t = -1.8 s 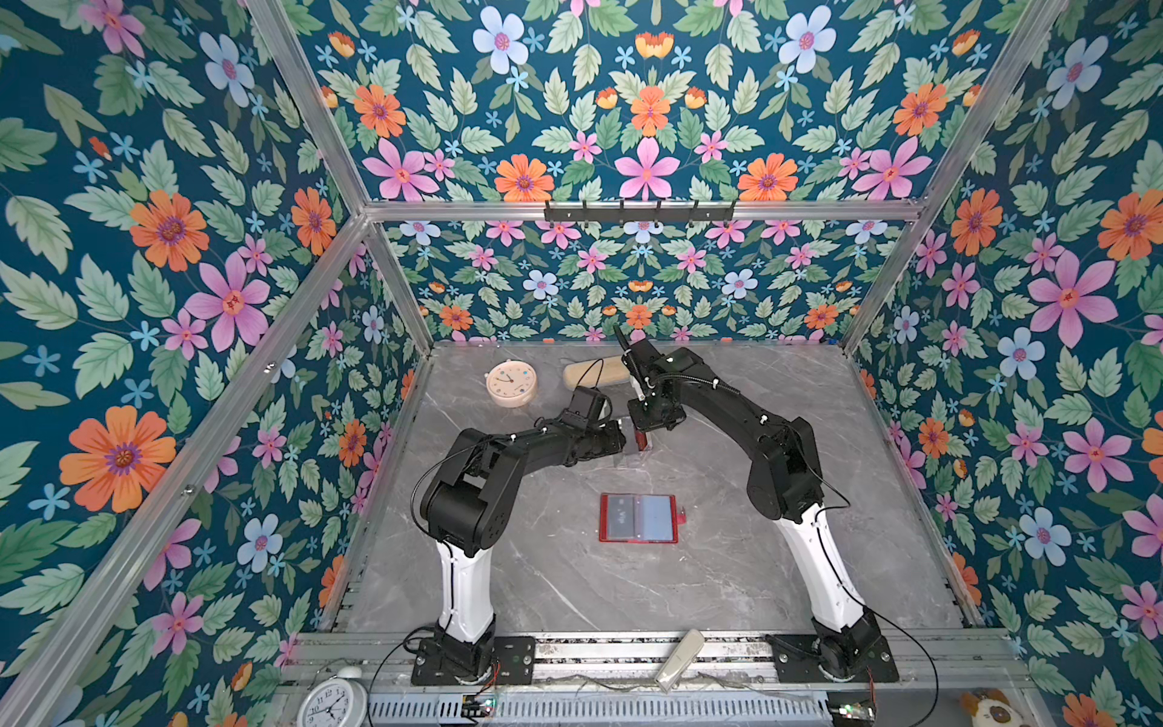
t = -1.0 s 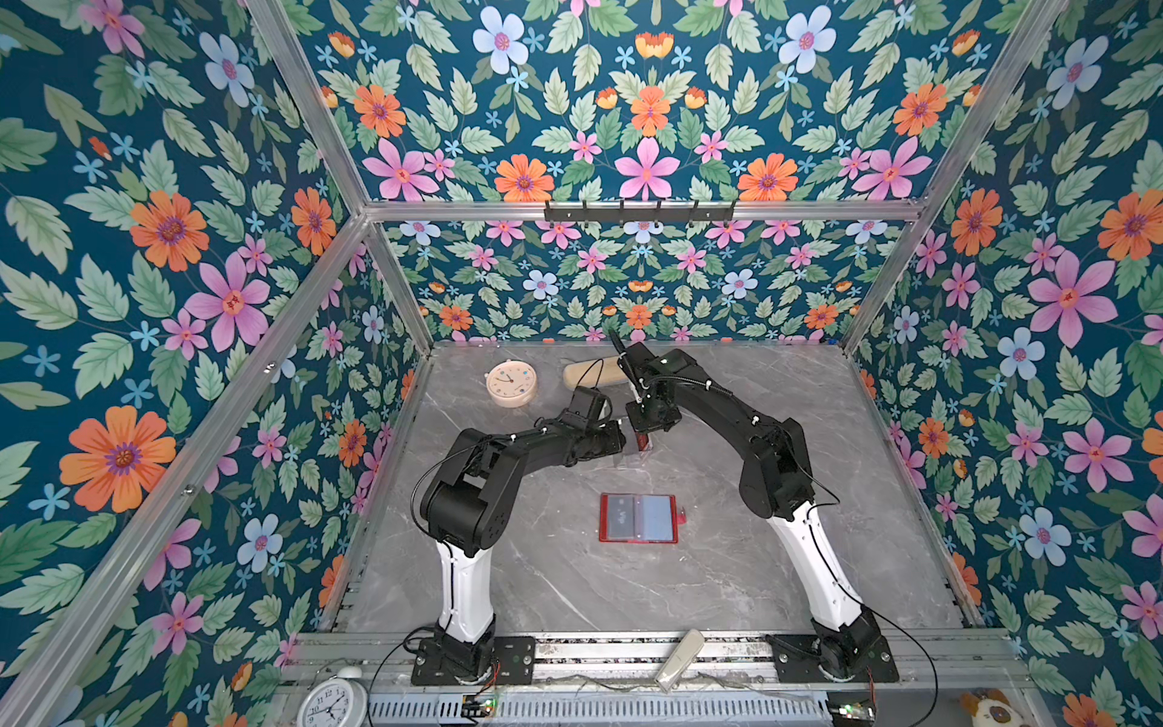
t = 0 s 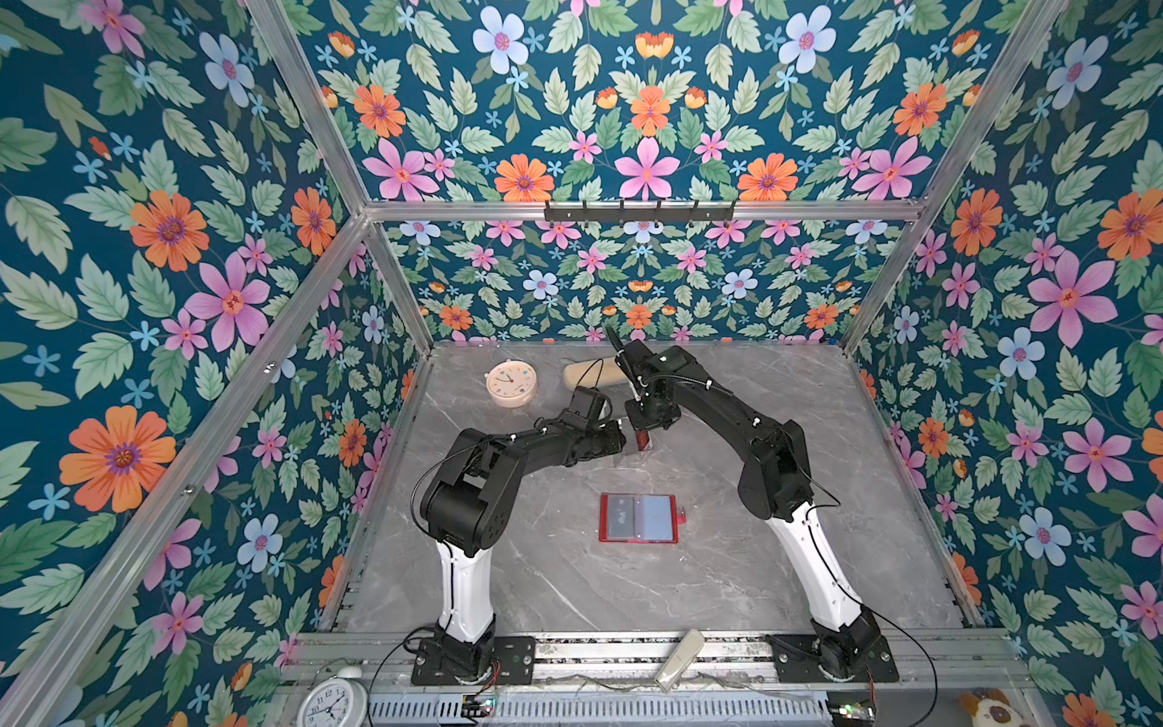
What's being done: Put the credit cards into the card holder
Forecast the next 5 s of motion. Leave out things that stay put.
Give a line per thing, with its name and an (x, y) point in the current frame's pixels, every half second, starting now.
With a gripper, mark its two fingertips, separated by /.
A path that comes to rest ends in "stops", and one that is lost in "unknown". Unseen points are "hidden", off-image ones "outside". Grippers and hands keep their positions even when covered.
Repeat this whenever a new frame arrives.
red credit card: (640, 434) (640, 434) (640, 434) (641, 434) (642, 434) (643, 433) (647, 432) (652, 429) (669, 449) (672, 498) (658, 511)
robot's left gripper: (612, 443)/(623, 440) (612, 443)/(623, 440) (612, 443)/(623, 440) (612, 442)/(623, 439) (612, 442)/(623, 439) (612, 442)/(623, 439) (613, 442)/(623, 439) (613, 445)/(628, 441) (599, 438)/(622, 435) (576, 489)/(598, 488) (588, 518)/(605, 517)
robot's right gripper: (644, 427)/(653, 424) (639, 434)/(655, 429) (639, 434)/(654, 430) (642, 429)/(655, 425) (645, 426)/(652, 424) (647, 423)/(652, 422) (645, 421)/(646, 421) (648, 417)/(649, 416) (670, 439)/(670, 439) (674, 491)/(675, 491) (660, 506)/(660, 506)

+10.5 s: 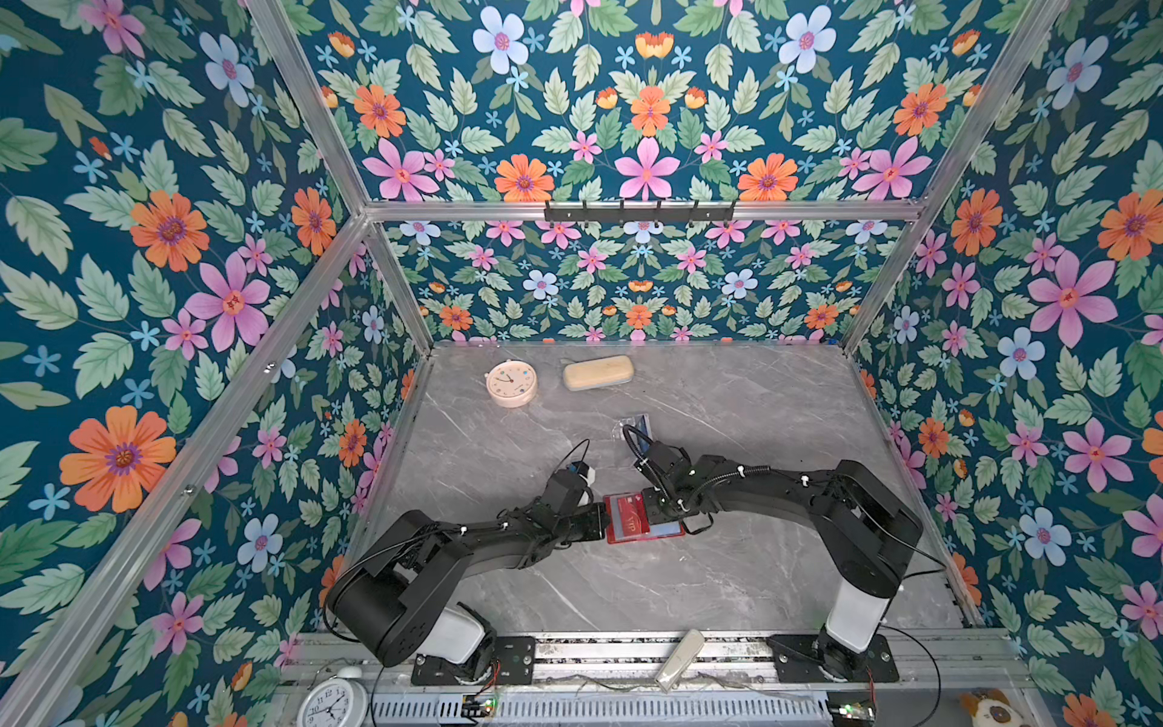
robot's left gripper: (607, 519)/(607, 519) (606, 520)/(606, 520) (604, 521)/(604, 521) (606, 505)/(610, 505) (636, 503)/(648, 505) (645, 508)/(657, 509) (651, 506)/(658, 507) (655, 510)/(655, 510) (651, 511)/(652, 511) (629, 497)/(640, 499) (615, 503)/(625, 504)
robot's right gripper: (655, 510)/(657, 510) (645, 512)/(653, 511) (642, 517)/(654, 513) (654, 514)/(667, 512) (675, 516)/(683, 516) (676, 519)/(682, 519) (676, 519)/(682, 519) (680, 514)/(686, 514) (667, 513)/(676, 513) (643, 510)/(656, 509) (634, 515)/(639, 514)

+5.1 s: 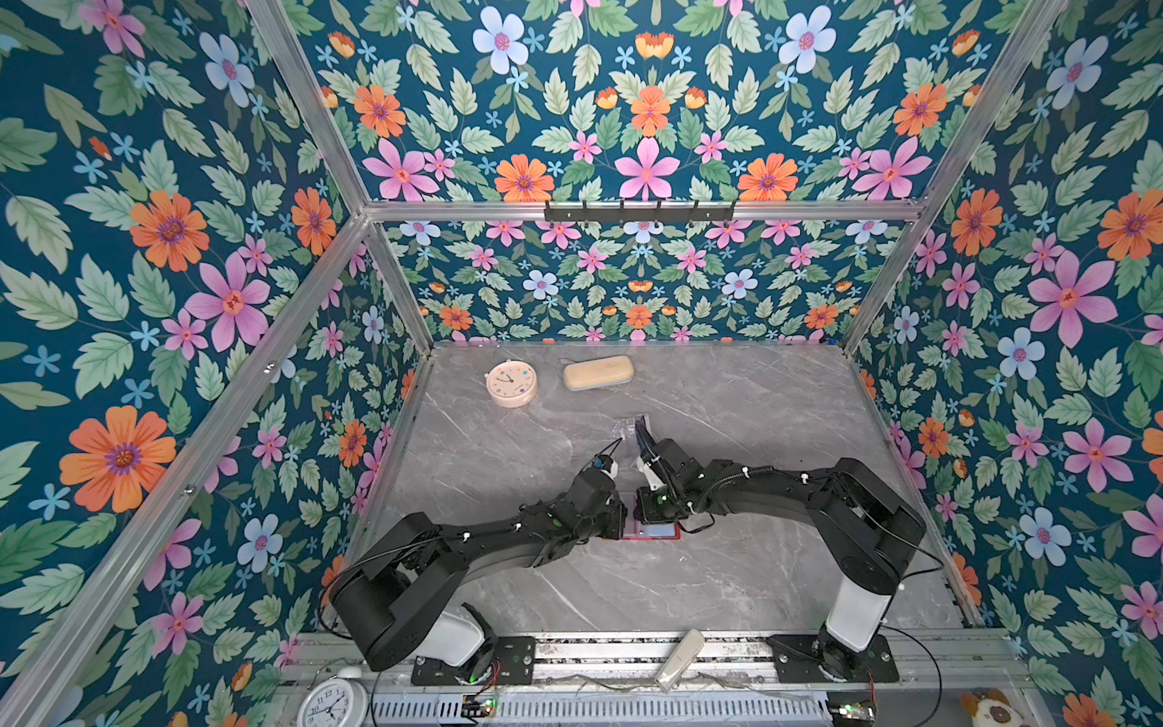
robot's left gripper: (618, 511)/(626, 512) (618, 507)/(628, 508) (612, 460)/(625, 461) (612, 434)/(628, 433) (615, 437)/(626, 435) stops
robot's right gripper: (634, 515)/(639, 515) (640, 505)/(648, 504) (656, 465)/(671, 464) (647, 433)/(665, 432) (640, 429)/(655, 428) stops

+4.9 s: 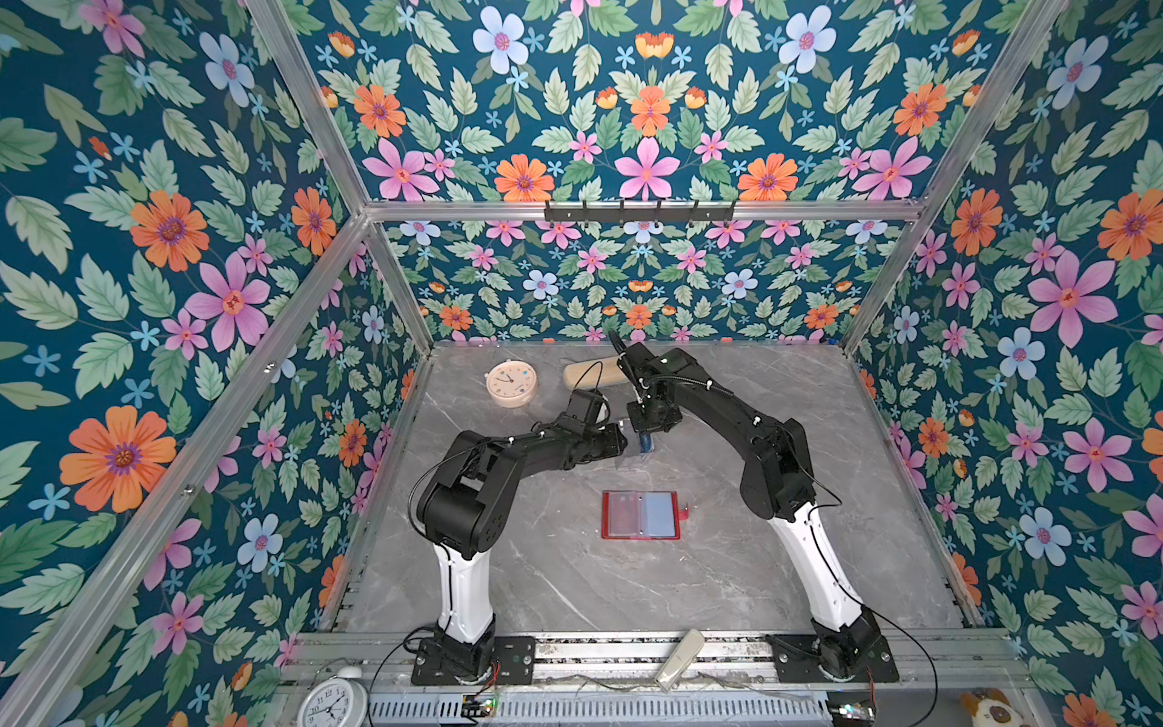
blue credit card: (643, 434) (647, 434) (648, 433) (654, 432) (666, 449) (672, 486) (662, 510) (653, 512) (651, 511) stops
robot's left gripper: (614, 444)/(625, 442) (614, 444)/(625, 442) (614, 444)/(625, 442) (614, 446)/(627, 443) (609, 437)/(629, 435) (586, 481)/(608, 480) (591, 515)/(604, 514) (599, 516)/(604, 516) stops
robot's right gripper: (645, 430)/(656, 428) (648, 426)/(655, 425) (649, 424)/(653, 423) (649, 421)/(650, 420) (670, 436)/(671, 435) (676, 486)/(677, 486) (659, 505)/(660, 506) (651, 506)/(652, 506) stops

